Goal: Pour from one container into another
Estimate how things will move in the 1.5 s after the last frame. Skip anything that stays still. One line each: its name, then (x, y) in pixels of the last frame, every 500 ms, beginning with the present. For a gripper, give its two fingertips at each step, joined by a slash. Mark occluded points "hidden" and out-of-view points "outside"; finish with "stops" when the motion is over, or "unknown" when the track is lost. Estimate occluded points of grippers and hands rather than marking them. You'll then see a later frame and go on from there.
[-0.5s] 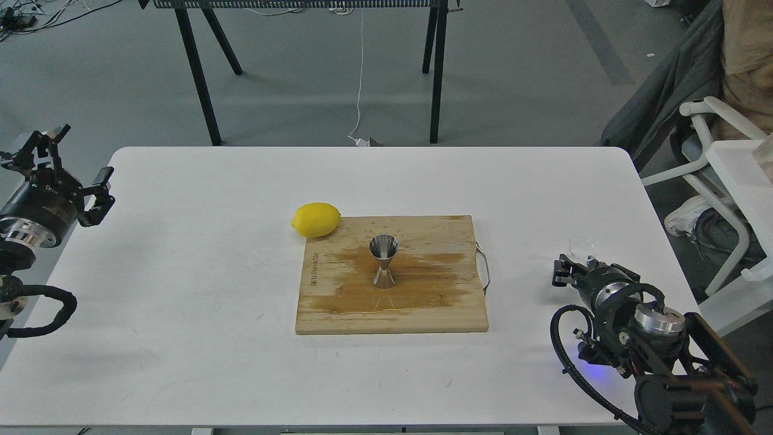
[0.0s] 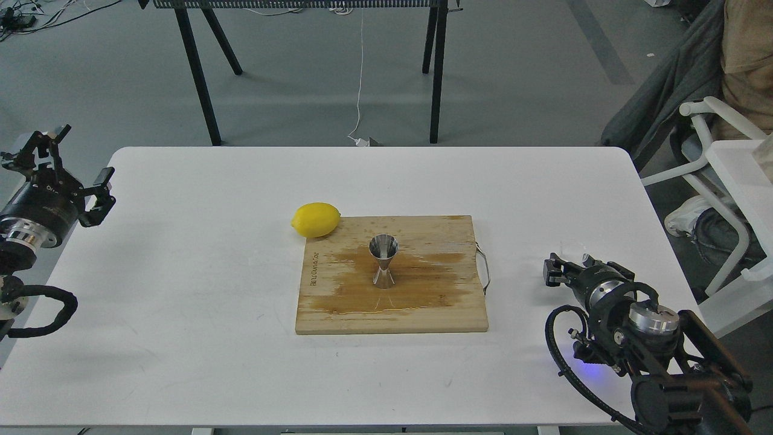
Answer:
robot's left gripper: (65, 130)/(105, 168) (64, 130)/(104, 169) (54, 122)/(98, 162) (57, 105)/(106, 145)
robot's right gripper: (589, 256)/(554, 254) (592, 247)/(548, 245) (612, 190)/(560, 198) (605, 116)/(548, 145)

